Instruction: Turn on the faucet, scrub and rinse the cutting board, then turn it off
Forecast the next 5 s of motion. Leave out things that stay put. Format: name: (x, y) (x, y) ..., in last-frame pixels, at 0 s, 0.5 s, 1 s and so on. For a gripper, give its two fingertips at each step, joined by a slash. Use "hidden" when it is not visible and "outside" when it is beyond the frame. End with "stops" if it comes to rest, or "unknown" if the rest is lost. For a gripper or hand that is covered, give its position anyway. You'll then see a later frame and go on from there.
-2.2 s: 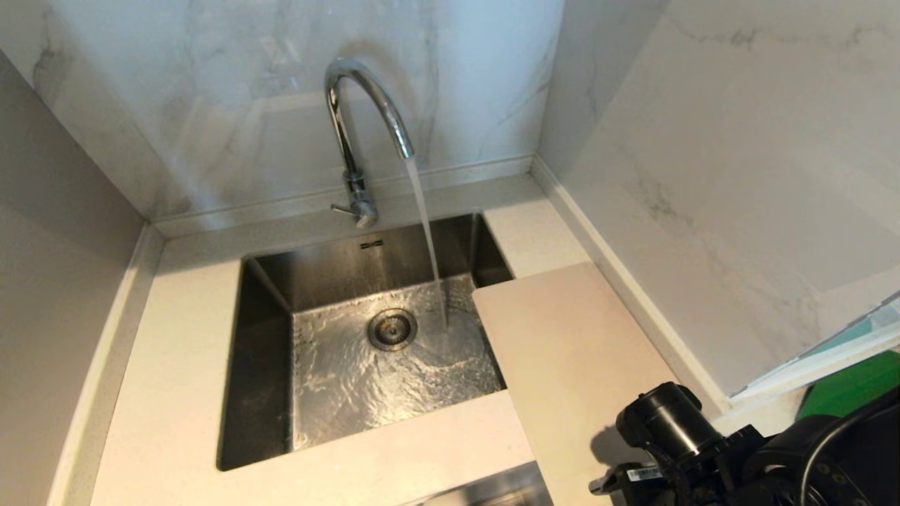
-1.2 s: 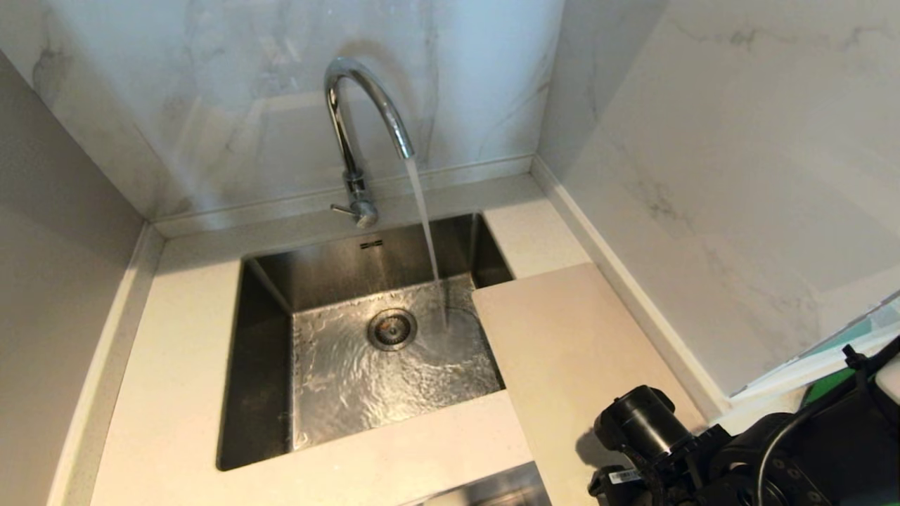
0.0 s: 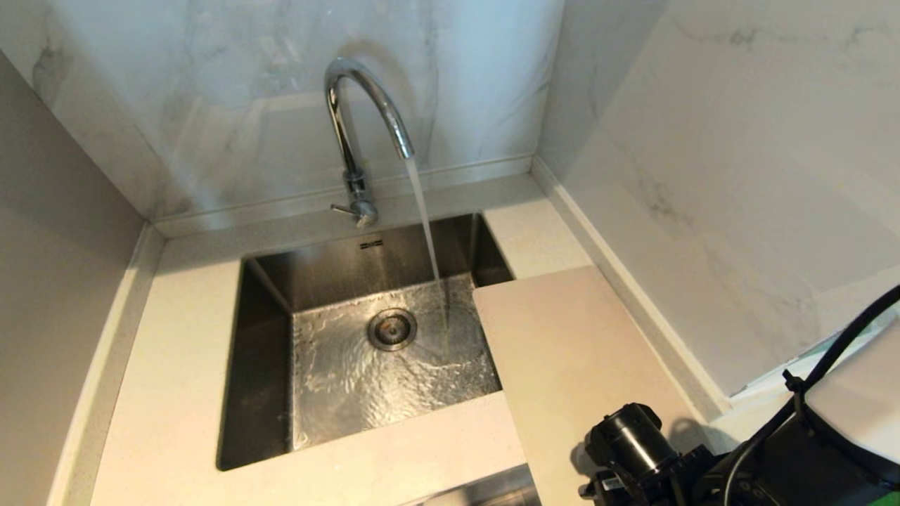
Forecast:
robot's right gripper: outside/(596, 497) outside/(591, 505) outside/(599, 503) outside/(596, 493) outside/(598, 499) outside/(583, 504) stops

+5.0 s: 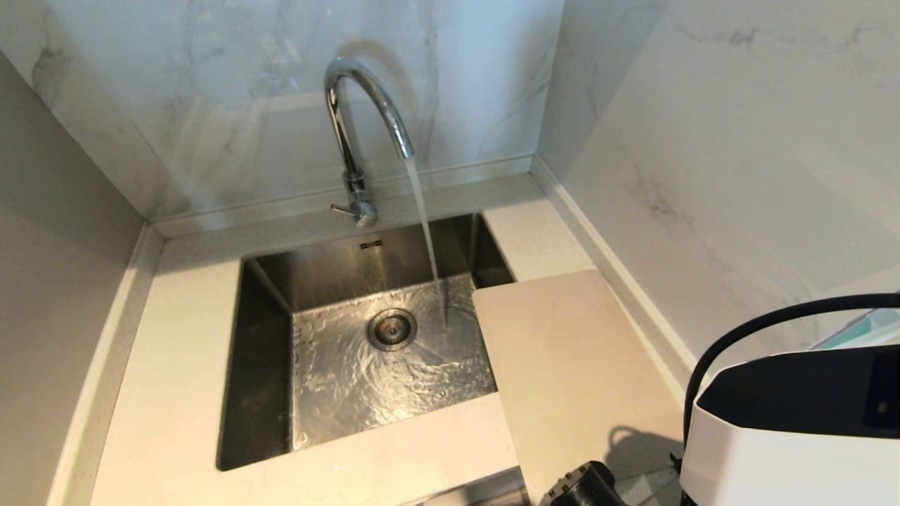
beige cutting board: (574, 398) (572, 405) (571, 409) (571, 404) (567, 399) (571, 397) (572, 391) (573, 384) (580, 377) (587, 370) (590, 366)
robot's right gripper: outside/(579, 504) outside outside outside outside/(582, 505) outside/(589, 503) outside/(592, 499) (585, 492)/(586, 478) (605, 480)/(606, 466) (619, 447)/(620, 436) (624, 437)/(625, 427)

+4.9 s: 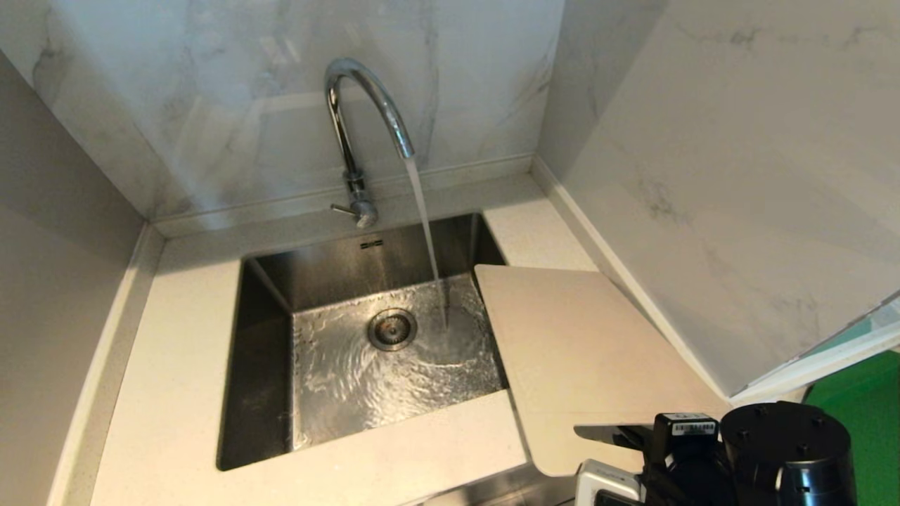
beige cutting board: (589, 365) (590, 368) (586, 357) (583, 342) (579, 329) (574, 326) (571, 317) (576, 302) (575, 304) (571, 275) (563, 268)
robot's right gripper: (623, 439)/(624, 429) (627, 432)/(627, 423) (624, 415)/(624, 406) (619, 387)/(619, 378) (617, 387)/(617, 378) (612, 383)/(611, 375) (609, 371)/(609, 363) (613, 369)/(613, 361) (611, 370)/(610, 362) (609, 340)/(608, 333) (595, 333)/(594, 326)

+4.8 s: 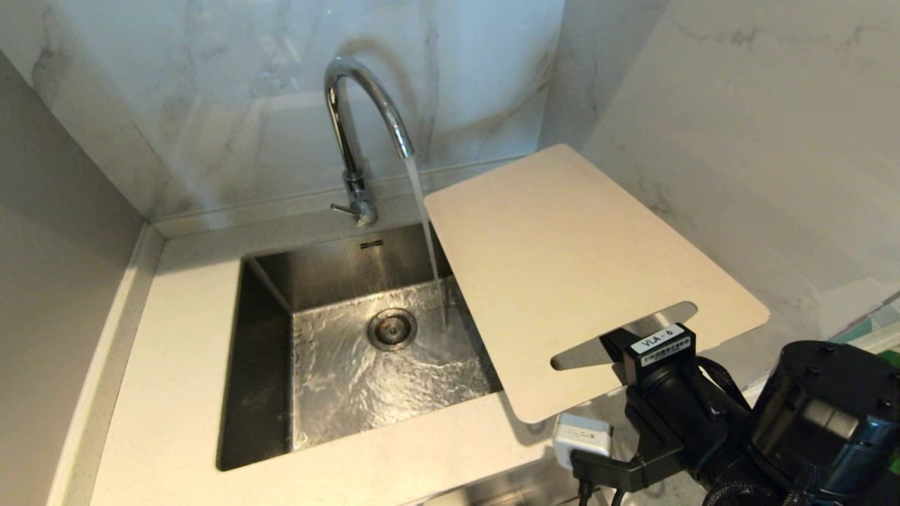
beige cutting board: (567, 270) (558, 265) (546, 269) (527, 292) (501, 353) (468, 366) (463, 373) (461, 376) (460, 371) (454, 373) (449, 384)
robot's right gripper: (604, 335)/(603, 328) (592, 328)/(591, 321) (593, 327)/(592, 320) (573, 351)/(572, 344) (554, 396)/(553, 389) (525, 409)/(524, 401) (523, 420)/(521, 413) (524, 419)/(522, 412) (524, 412)/(521, 405) (525, 421)/(522, 414) (520, 423)/(518, 416)

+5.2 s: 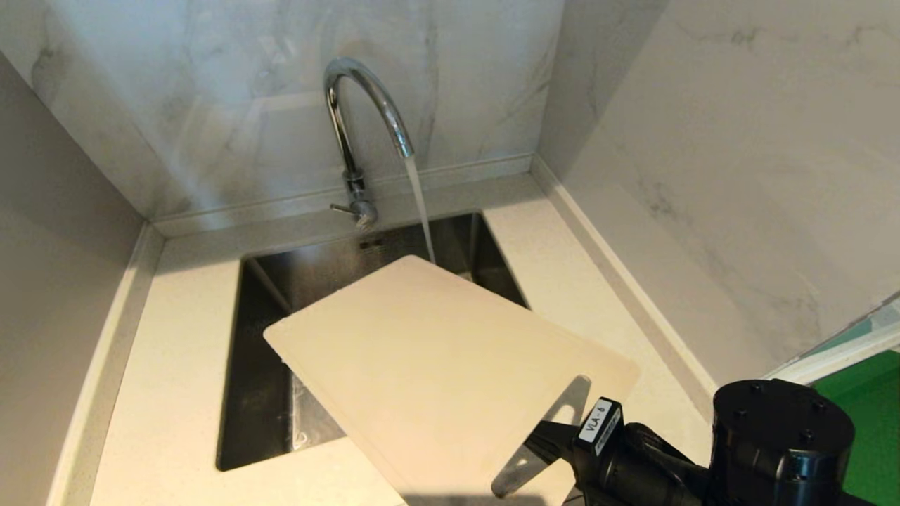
beige cutting board: (447, 389) (436, 383) (425, 376) (414, 370) (406, 371) (401, 378) (399, 390) (398, 401) (397, 403) (399, 414) (403, 428)
robot's right gripper: (523, 432)/(520, 425) (521, 444)/(519, 436) (511, 388)/(510, 381) (510, 398)/(509, 391) (505, 400)/(503, 394) (503, 402)/(501, 395) (511, 418)/(509, 411) (514, 429)/(512, 422) (516, 433)/(514, 426) (520, 442)/(518, 435) (520, 444)/(517, 438)

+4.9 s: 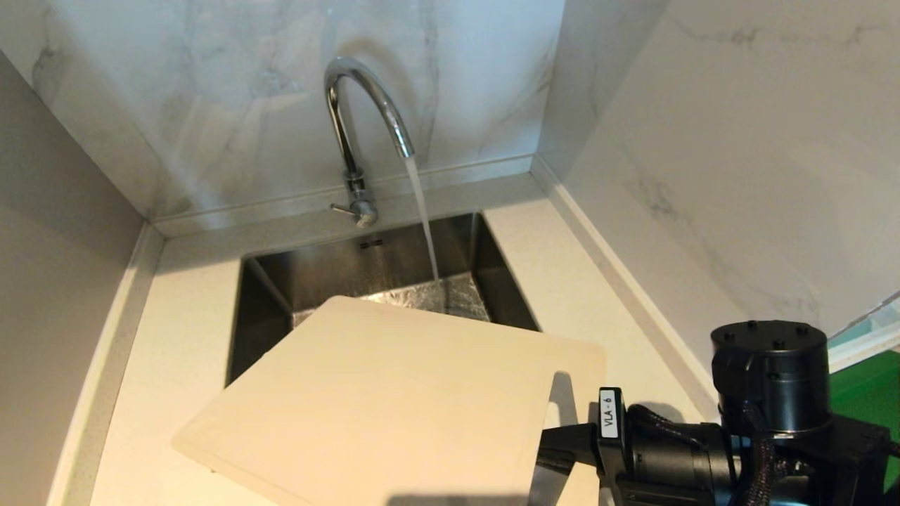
beige cutting board: (402, 429) (408, 425) (432, 417) (453, 391) (474, 365) (456, 343) (458, 325) (458, 329) (432, 343) (408, 364) (395, 386)
robot's right gripper: (522, 448)/(519, 441) (516, 440)/(512, 436) (528, 424)/(522, 421) (536, 408)/(530, 406) (555, 366)/(549, 364) (543, 342)/(538, 340) (544, 325)/(539, 322) (544, 327)/(540, 324) (525, 337)/(521, 334) (495, 355)/(491, 353) (484, 376)/(479, 374)

